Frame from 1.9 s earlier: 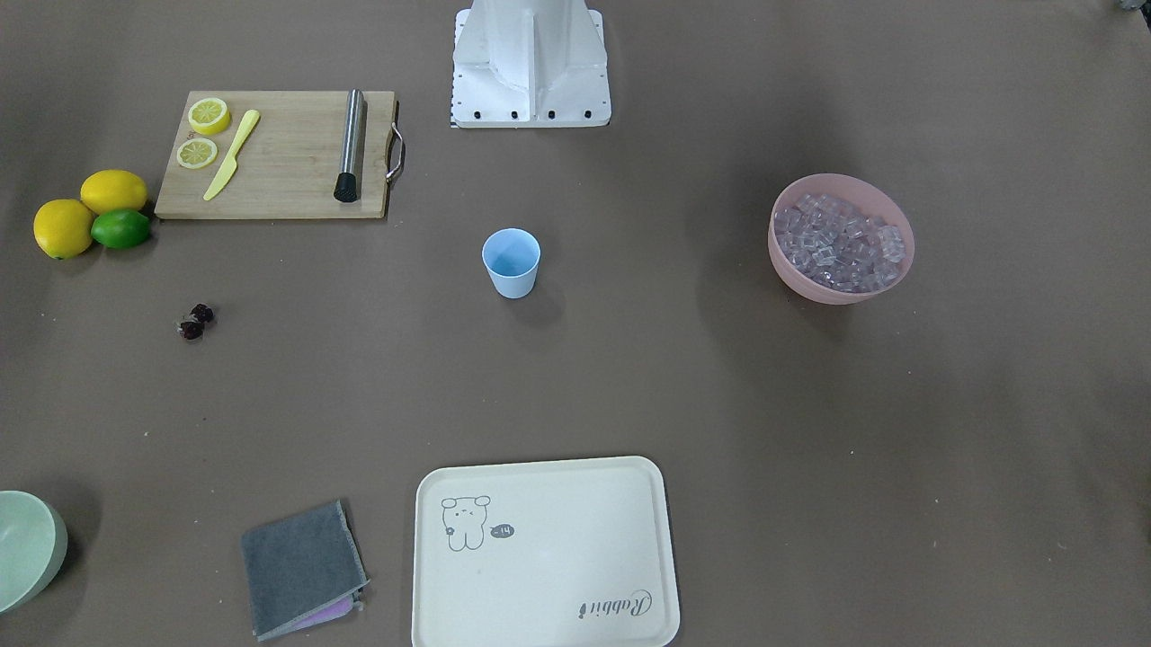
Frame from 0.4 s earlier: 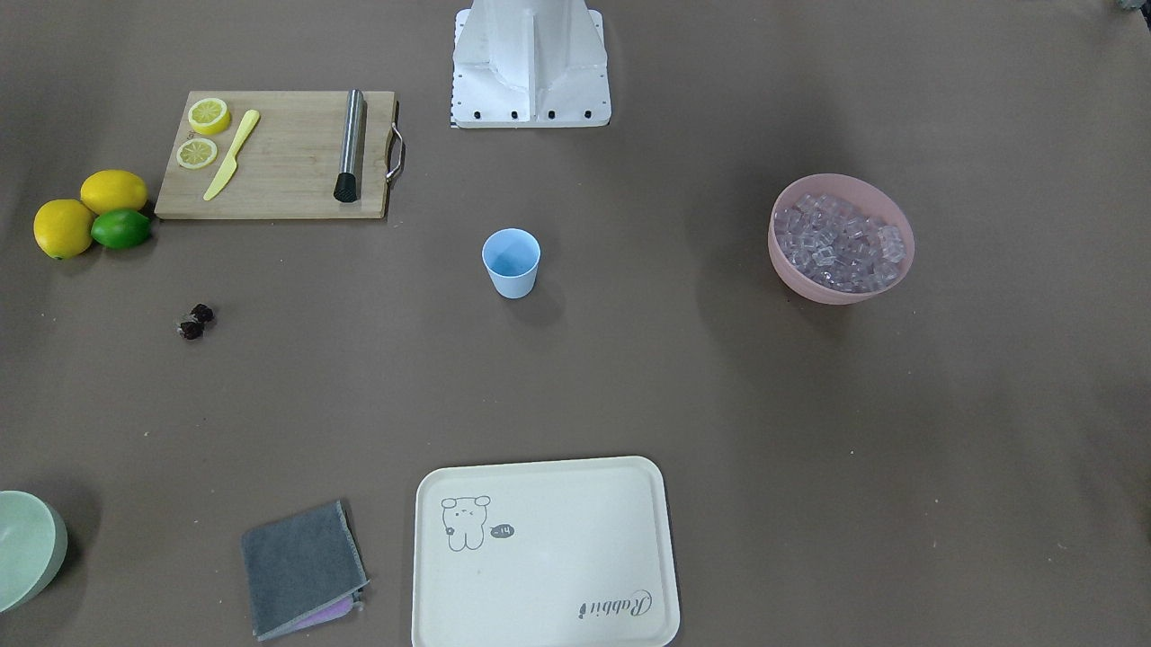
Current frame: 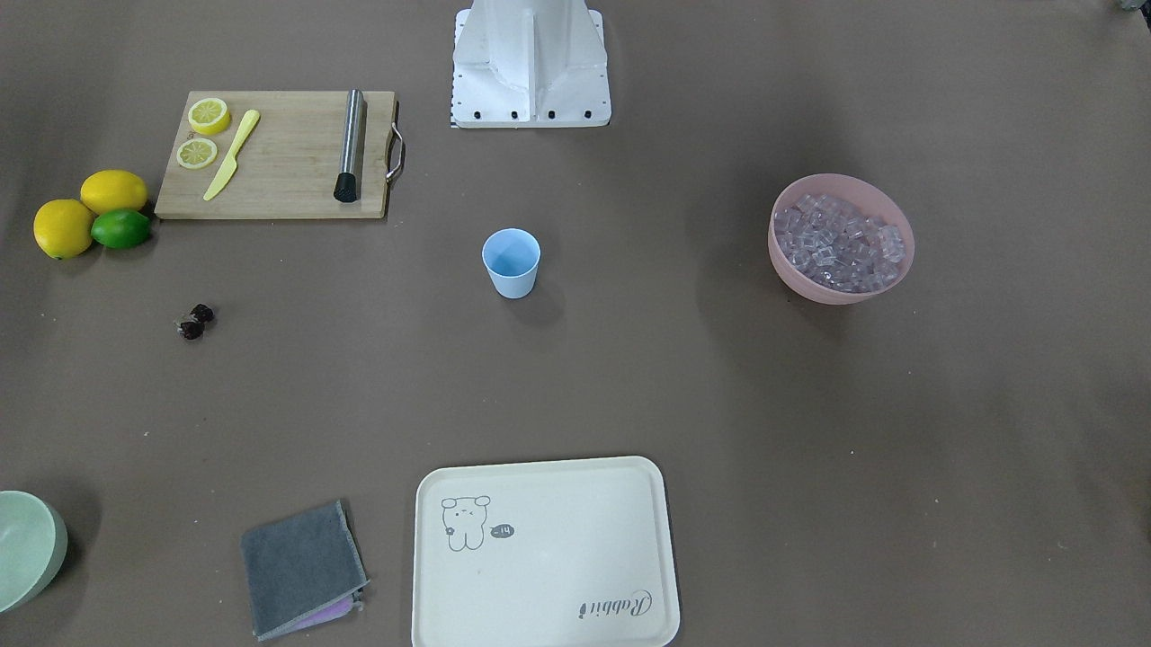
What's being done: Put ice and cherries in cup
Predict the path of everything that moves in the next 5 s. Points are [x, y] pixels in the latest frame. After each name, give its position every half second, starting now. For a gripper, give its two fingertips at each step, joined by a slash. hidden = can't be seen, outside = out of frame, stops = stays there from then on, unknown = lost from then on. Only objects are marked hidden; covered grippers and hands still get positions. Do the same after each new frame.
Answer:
robot's left gripper: outside outside [1095, 213]/[1027, 205] [935, 208]/[879, 207] [857, 213]/[804, 219] [861, 220]/[809, 228] [852, 226]/[801, 231] [841, 228]/[793, 232] [835, 231]/[790, 235] [822, 236]/[800, 238] [820, 236]/[806, 237]

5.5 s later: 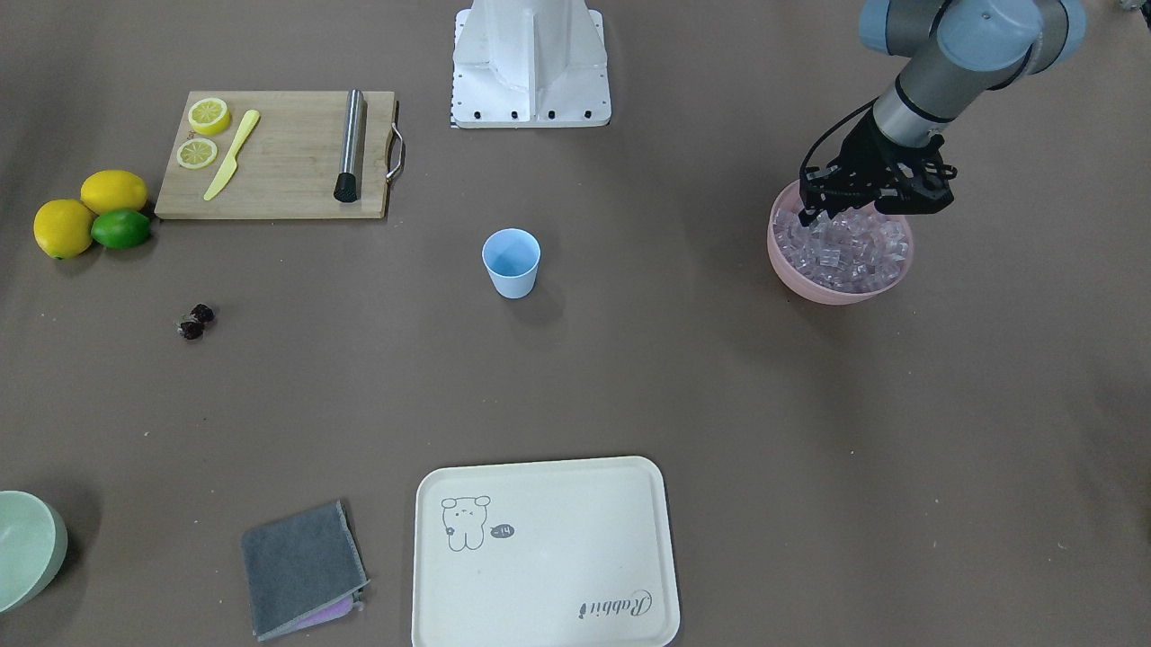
clear ice cube: [822, 219] [723, 219] [625, 218] [544, 225] [522, 259] [513, 273] stops
robot's left gripper: [816, 223]/[803, 223] [759, 220]/[745, 218] [626, 218]/[611, 216] [537, 221]/[521, 220] [526, 233]/[498, 230] [645, 232]/[589, 224] [792, 213]/[736, 199] [827, 222]/[772, 212] [832, 242]/[779, 234] [845, 245]/[794, 238] [845, 243]/[805, 238]

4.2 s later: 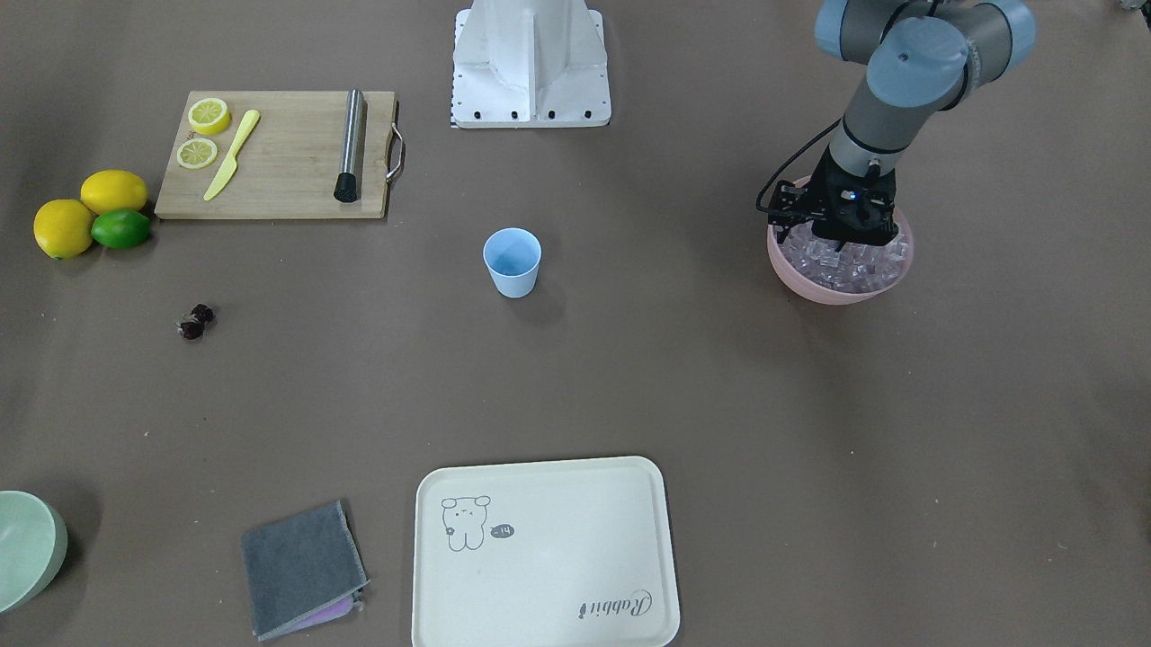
clear ice cube: [824, 248] [824, 248] [824, 248] [822, 246] [817, 236] [756, 231] [653, 231] [549, 230] [524, 246] [518, 265] [516, 273]
robot's left gripper: [834, 247]/[782, 239] [848, 243]/[801, 237] [841, 244]/[806, 239] [836, 246]/[805, 242] [824, 242]/[809, 239] [802, 219]/[787, 215] [658, 212]/[642, 210] [545, 223]/[529, 223] [530, 230]/[511, 230] [589, 218]/[540, 215] [716, 198]/[665, 189]

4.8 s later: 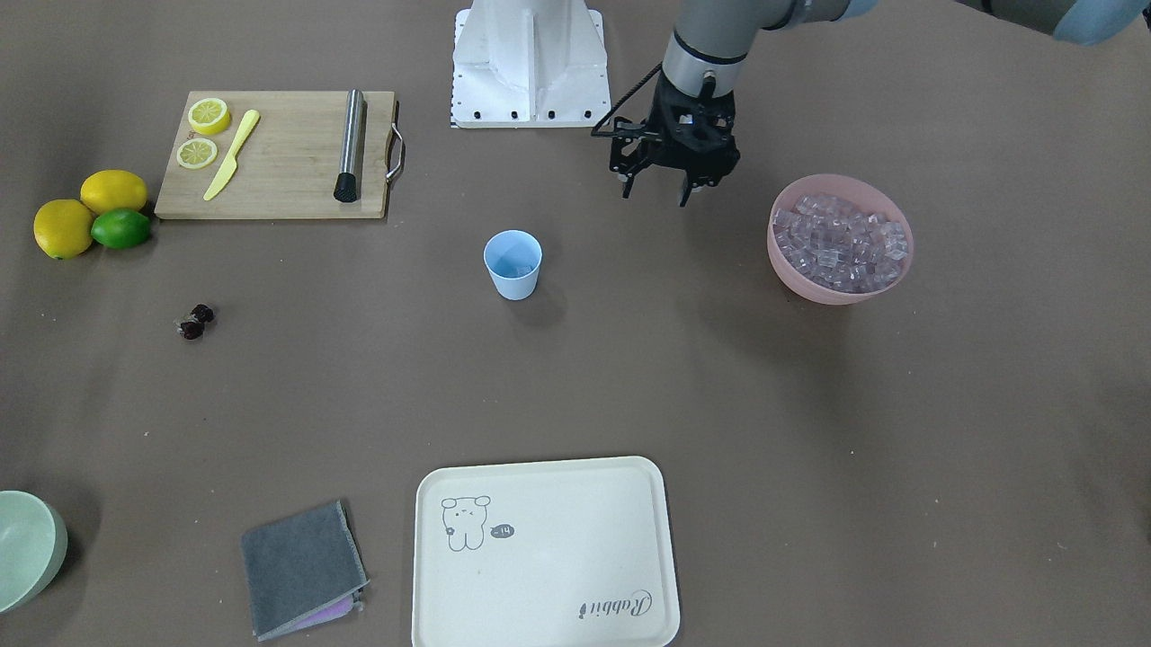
robot's left gripper: [676, 203]/[626, 195] [784, 189]/[732, 178] [838, 203]/[789, 190] [840, 201]/[794, 199] [826, 207]/[788, 220] [829, 224]/[797, 240] [825, 226]/[795, 244] [819, 226]/[790, 242] [818, 224]/[789, 241] [806, 230]/[790, 240] [804, 224]/[790, 231]

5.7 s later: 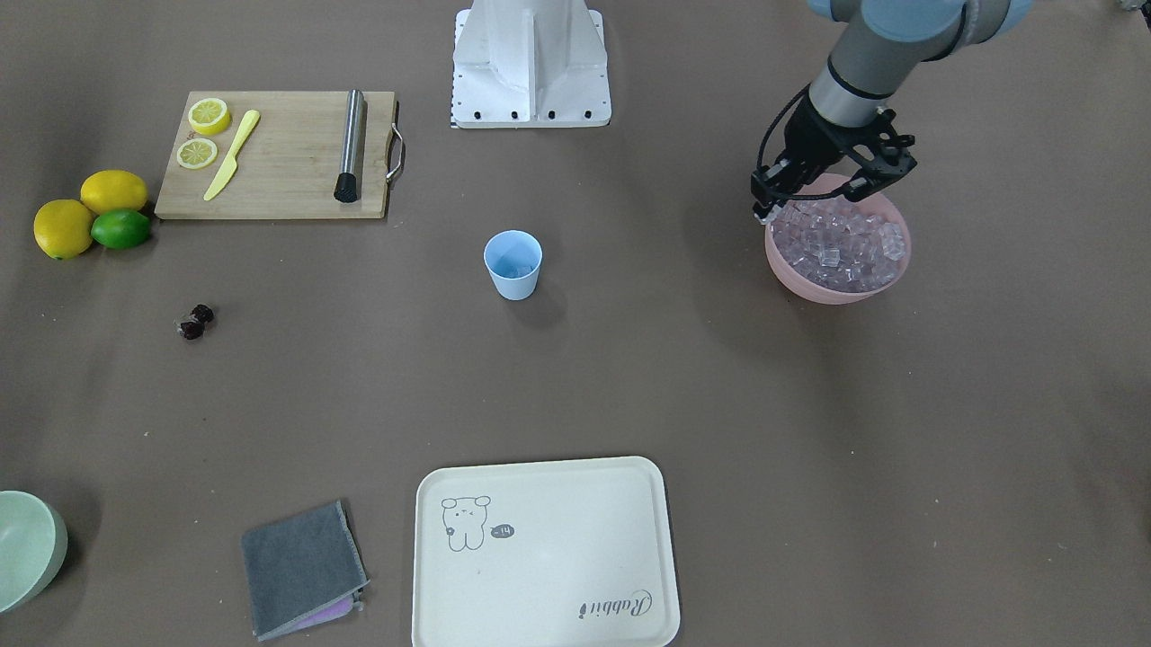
clear ice cube: [768, 216] [651, 224] [566, 235] [542, 250] [518, 265] stops
robot's left gripper: [768, 208]/[755, 214] [642, 204]/[627, 209] [558, 236]/[543, 240] [525, 239]/[509, 243] [527, 235]/[486, 243] [533, 231]/[479, 242] [535, 233]/[483, 244] [537, 233]/[484, 244] [537, 236]/[485, 247] [536, 235]/[482, 245] [564, 230]/[510, 240]
robot's right gripper: outside [4, 226]/outside [66, 236]/[4, 263] [126, 252]/[63, 278] [170, 271]/[110, 294] [202, 289]/[148, 307] [199, 300]/[152, 309] [206, 306]/[167, 313] [208, 310]/[176, 316] [186, 315]/[184, 315] [181, 320]/[181, 320]

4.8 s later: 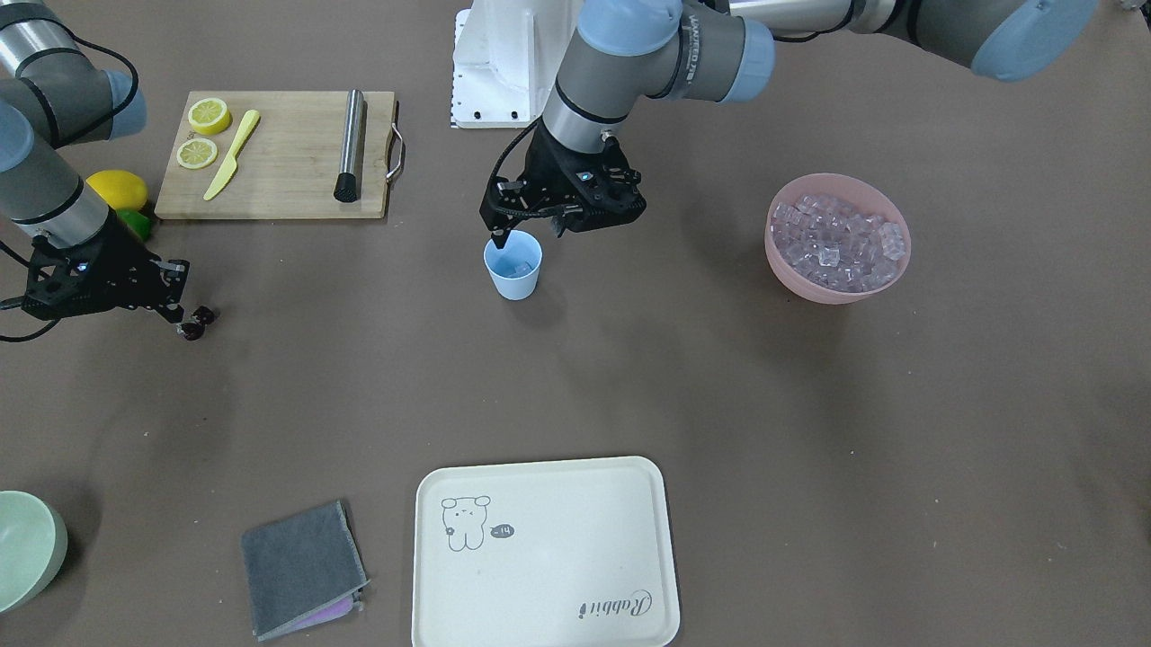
dark cherry pair: [196, 322] [196, 322] [196, 322] [199, 319] [204, 315] [243, 304] [287, 292] [389, 263] [475, 239] [496, 240] [511, 241]
robot's left gripper: [554, 233]/[501, 243] [570, 229]/[518, 239] [572, 230]/[520, 240] [572, 230]/[520, 240] [571, 229]/[519, 239] [624, 219]/[573, 227] [753, 205]/[698, 209] [887, 202]/[826, 202] [915, 203]/[851, 204] [928, 201]/[864, 202] [937, 201]/[873, 203]
robot's right gripper: [180, 318]/[180, 318] [180, 320]/[180, 320] [196, 319]/[154, 325] [200, 319]/[147, 325] [182, 323]/[175, 324] [191, 323]/[191, 323] [254, 301]/[254, 301] [384, 262]/[384, 262] [458, 240]/[458, 240] [481, 238]/[481, 238] [497, 246]/[494, 246]

